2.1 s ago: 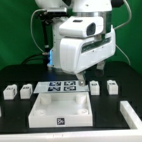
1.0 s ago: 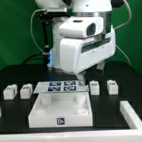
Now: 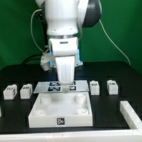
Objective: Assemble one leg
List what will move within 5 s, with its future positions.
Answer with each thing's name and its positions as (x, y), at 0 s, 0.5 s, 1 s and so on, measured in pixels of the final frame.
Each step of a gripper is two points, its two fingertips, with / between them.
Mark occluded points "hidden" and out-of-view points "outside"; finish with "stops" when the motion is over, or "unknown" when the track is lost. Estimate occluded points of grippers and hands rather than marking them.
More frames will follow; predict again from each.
white square tabletop: (62, 110) (62, 110) (63, 110) (64, 111) (77, 114) (94, 116) (97, 118) stops
robot gripper: (66, 93)/(66, 81) (64, 106)/(65, 92) (63, 102)/(64, 95) (63, 100)/(63, 97) (75, 102)/(75, 99) (89, 104)/(89, 101) (92, 107)/(91, 104) (92, 112)/(90, 102) (93, 114)/(90, 100) (96, 101)/(100, 87) (101, 85)/(112, 71)

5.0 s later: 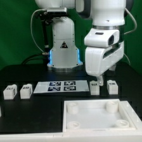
white table leg with tags: (112, 87) (112, 87) (112, 87) (112, 87) (112, 87) (112, 87) (113, 87) (113, 86) (112, 81) (111, 76) (114, 69)
robot gripper: (101, 85)/(112, 71) (101, 84)/(117, 75) (100, 84)/(121, 79) (99, 83)/(125, 82) (101, 85)/(126, 83) (101, 86)/(125, 85) (103, 89)/(124, 88) (109, 89)/(118, 89) (107, 83)/(118, 82) (106, 77)/(117, 76) (108, 68)/(121, 67)

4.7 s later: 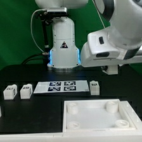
white table leg with tags: (111, 69) (115, 69) (114, 58) (114, 55) (113, 64) (115, 72) (122, 94) (128, 105) (126, 105) (124, 107) (124, 109)
robot gripper: (105, 70)/(118, 69) (111, 68)/(122, 66) (108, 52)/(122, 50) (106, 48)/(121, 45) (105, 55)/(122, 53) (107, 63)/(125, 61) (114, 85)/(131, 82) (120, 97)/(137, 93) (118, 97)/(135, 93) (116, 99)/(132, 95) (116, 101)/(133, 97)

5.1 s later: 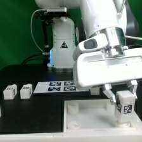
white table leg with tags: (124, 109) (125, 109) (125, 109) (125, 109) (125, 109) (125, 109) (124, 109) (122, 110) stops
robot gripper: (116, 101)/(133, 98) (114, 102)/(136, 97) (112, 102)/(139, 97) (110, 99)/(141, 93) (110, 97)/(141, 90) (113, 106)/(141, 99) (118, 106)/(137, 101) (113, 105)/(129, 104) (110, 103)/(123, 107) (111, 100)/(123, 108) (109, 100)/(136, 108)

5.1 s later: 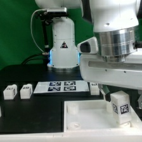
white table leg with tags: (121, 110) (121, 110) (123, 109) (123, 110) (122, 110) (121, 110) (121, 110) (123, 110) stops
robot gripper: (109, 101)/(139, 108) (106, 103)/(141, 101) (113, 102)/(131, 102) (112, 101)/(129, 104) (111, 101)/(133, 105) (110, 101)/(138, 105) (108, 102)/(141, 104) (113, 102)/(133, 104) (116, 100)/(126, 106) (120, 100)/(125, 107) (112, 102)/(134, 105)

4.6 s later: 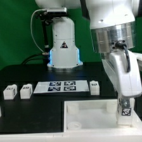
robot gripper: (121, 100)/(125, 107) (110, 102)/(136, 105) (106, 104)/(139, 104) (112, 103)/(133, 106) (118, 103)/(126, 109) (120, 103)/(124, 110) (107, 103)/(131, 112) (112, 104)/(141, 104) (115, 104)/(138, 105) (119, 103)/(131, 109) (121, 103)/(131, 114)

